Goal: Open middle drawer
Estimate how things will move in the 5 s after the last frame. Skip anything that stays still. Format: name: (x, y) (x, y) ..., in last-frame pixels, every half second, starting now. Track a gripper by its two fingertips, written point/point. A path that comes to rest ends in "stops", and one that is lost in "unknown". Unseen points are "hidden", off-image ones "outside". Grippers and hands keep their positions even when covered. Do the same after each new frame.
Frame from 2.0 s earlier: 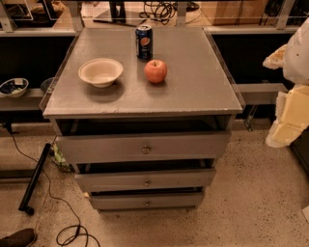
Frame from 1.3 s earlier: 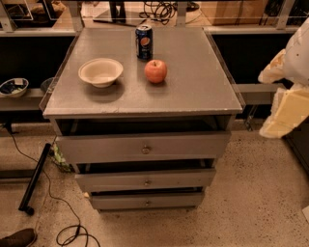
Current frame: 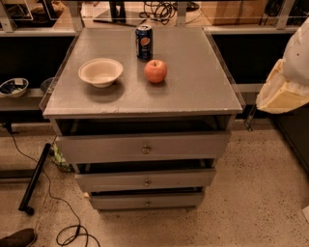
robot gripper: (259, 107)/(258, 101) (255, 130)/(254, 124) (247, 150)/(246, 144) (236, 167)/(236, 162) (226, 184)/(225, 179) (214, 191)/(214, 186) (205, 192)/(205, 188) (199, 192)/(199, 187) (193, 191)/(194, 187) (184, 191)/(185, 187) (178, 187)/(180, 184)

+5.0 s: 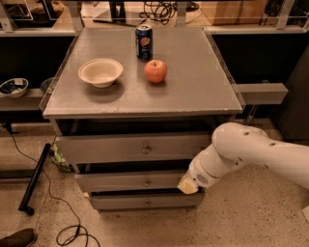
robot gripper: (178, 187)/(180, 184) (174, 184)/(175, 180) (171, 183)/(173, 179) (173, 185)/(174, 182) (176, 188)/(177, 185) (175, 187)/(177, 184) (175, 187)/(177, 184) (172, 195)/(183, 177) (169, 203)/(189, 171) (167, 199)/(186, 168) (167, 197)/(184, 166)

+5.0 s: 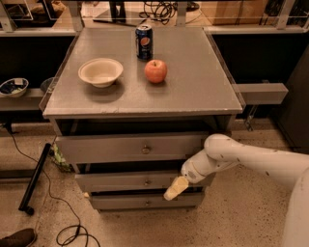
robot gripper: (167, 197)/(184, 166) (165, 195)/(183, 165) (165, 195)/(182, 166) (165, 196)/(183, 166) (166, 198)/(183, 167) (169, 201)/(186, 170) (170, 203)/(188, 171) (173, 204)/(190, 173) (187, 218)/(201, 184) (180, 211)/(194, 178) (173, 202)/(187, 170)

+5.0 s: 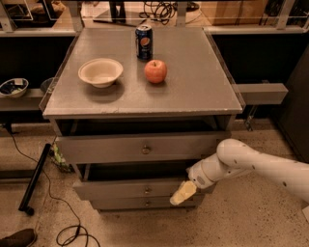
robot gripper: (173, 202)/(187, 170) (165, 200)/(178, 170) (165, 197)/(176, 172) (165, 193)/(173, 175) (166, 189)/(170, 180) (167, 187)/(168, 183) (167, 187)/(168, 183) (167, 187)/(168, 183) (166, 194)/(174, 177) (167, 203)/(180, 173) (171, 209)/(183, 179)

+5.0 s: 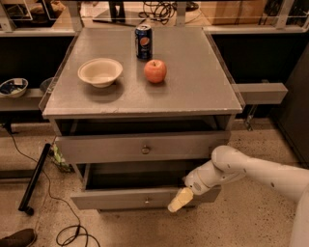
robot gripper: (171, 209)/(183, 179) (170, 207)/(182, 180) (169, 201)/(180, 181) (172, 194)/(178, 182) (173, 192)/(177, 183) (173, 192)/(176, 183) (173, 191)/(176, 183) (172, 188)/(174, 184) (172, 187)/(174, 183) (176, 193)/(178, 189) (180, 199)/(182, 195)

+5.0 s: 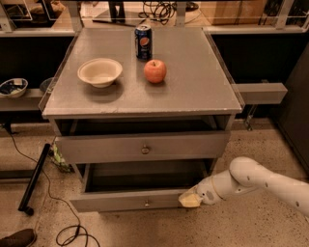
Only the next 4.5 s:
robot gripper: (180, 199)/(182, 195) (179, 199)/(181, 195) (179, 199)/(181, 195) (179, 211)/(185, 191) (179, 215)/(187, 189) (180, 212)/(193, 182) (181, 208)/(195, 177) (174, 203)/(186, 175) (173, 203)/(184, 176) (173, 204)/(184, 178)

